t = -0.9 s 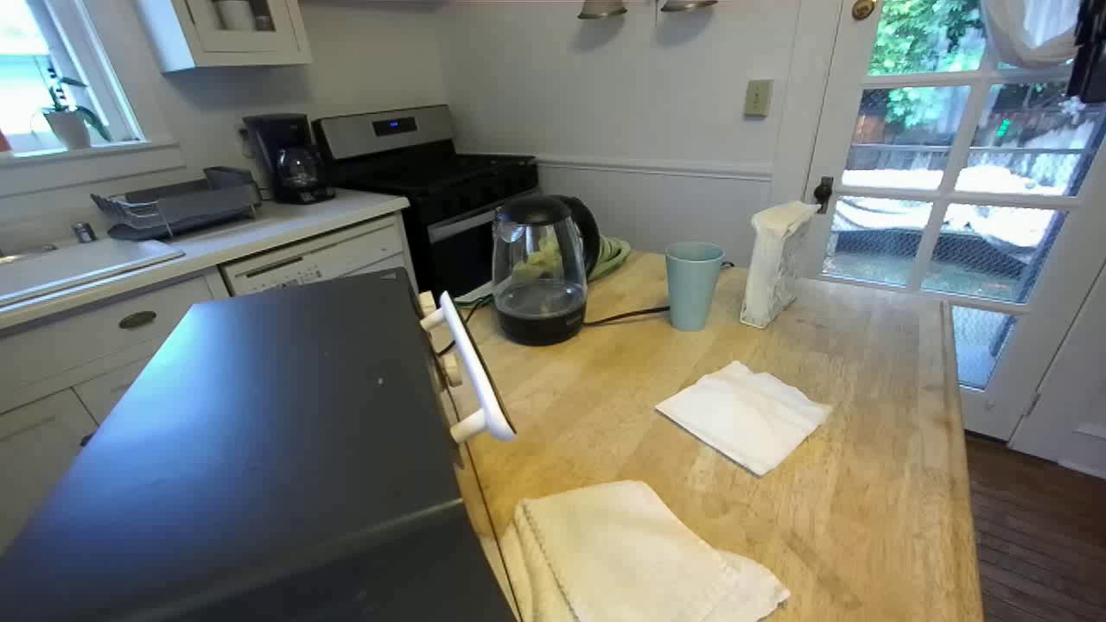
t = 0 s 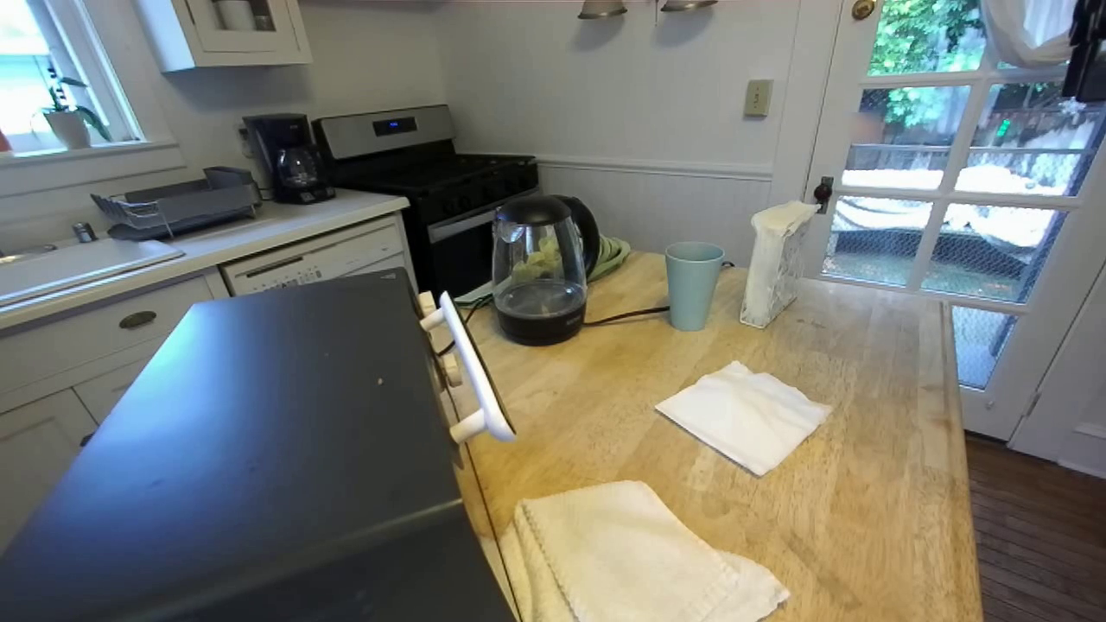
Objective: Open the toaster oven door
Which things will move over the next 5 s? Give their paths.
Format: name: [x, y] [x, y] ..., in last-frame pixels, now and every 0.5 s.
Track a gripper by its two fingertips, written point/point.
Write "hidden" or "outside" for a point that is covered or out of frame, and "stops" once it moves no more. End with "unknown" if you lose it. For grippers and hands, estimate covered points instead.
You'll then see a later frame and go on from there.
toaster oven glass door with white handle: [465, 434] [465, 434] [465, 434] [465, 434] [465, 434] [465, 434] [465, 434] [465, 434] [469, 432] [488, 431] [522, 434]
gripper: [1081, 93]/[1095, 100] [1032, 96]/[1022, 83] [916, 189]/[843, 172] [751, 273]/[654, 267] [745, 267]/[648, 259] [691, 289]/[593, 280] [596, 324]/[498, 315] [557, 344]/[461, 332] [560, 354]/[466, 342] [584, 348]/[496, 333] [624, 356]/[542, 340]

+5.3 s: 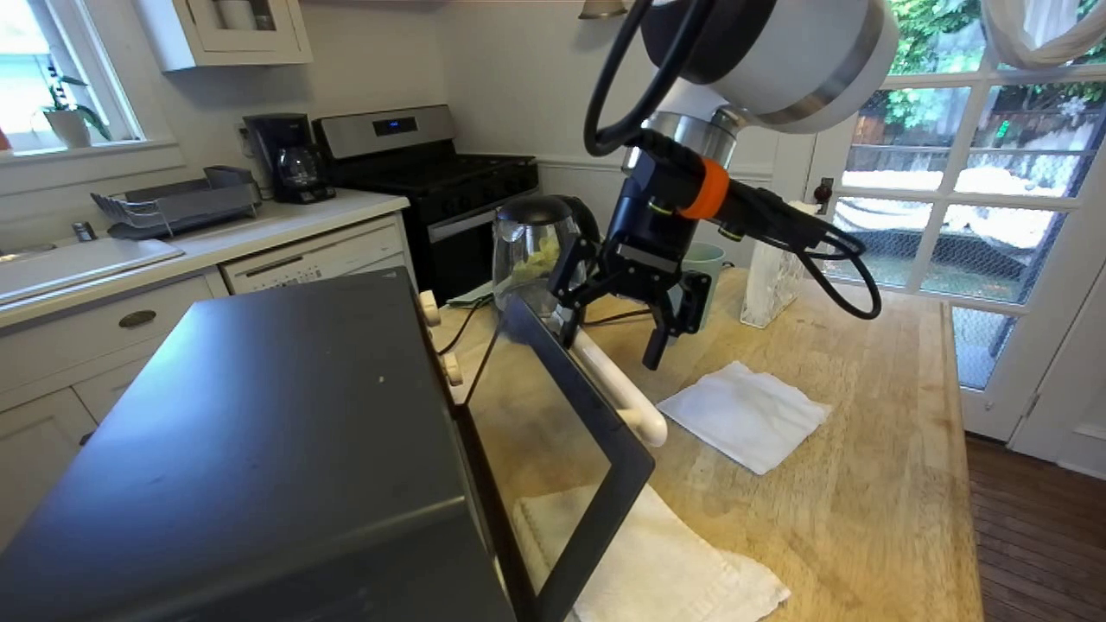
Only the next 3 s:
toaster oven glass door with white handle: [544, 435] [573, 456] [583, 481] stops
gripper: [646, 366]/[568, 349] [684, 390]/[607, 373] [708, 404]/[635, 386] [716, 400]/[644, 384] [702, 284]/[630, 264] [724, 186]/[654, 159] [899, 142]/[825, 139]

